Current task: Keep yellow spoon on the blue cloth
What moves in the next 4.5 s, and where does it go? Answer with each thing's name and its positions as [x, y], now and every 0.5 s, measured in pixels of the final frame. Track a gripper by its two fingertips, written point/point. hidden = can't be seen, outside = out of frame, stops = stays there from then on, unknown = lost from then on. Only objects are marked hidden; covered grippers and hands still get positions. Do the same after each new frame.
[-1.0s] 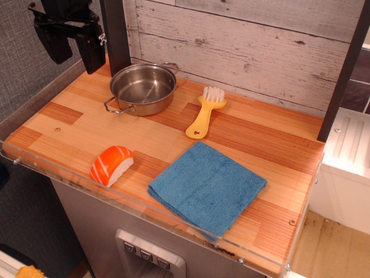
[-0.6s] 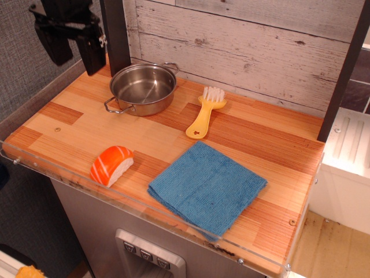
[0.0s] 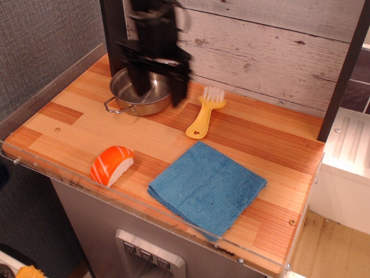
yellow brush with white bristles: [206, 112] [206, 112] [206, 112] [203, 103] [197, 98] [191, 121] [186, 153] [188, 167] [190, 180] [190, 180]
black robot gripper: [143, 94]/[178, 104] [172, 109]/[206, 119] [183, 115]/[215, 125] [188, 109]/[208, 114] [185, 103]/[203, 107] [178, 124]/[197, 131] [172, 158]/[191, 168] [160, 135]/[186, 147] [147, 112]/[180, 126] [102, 80]/[132, 91]

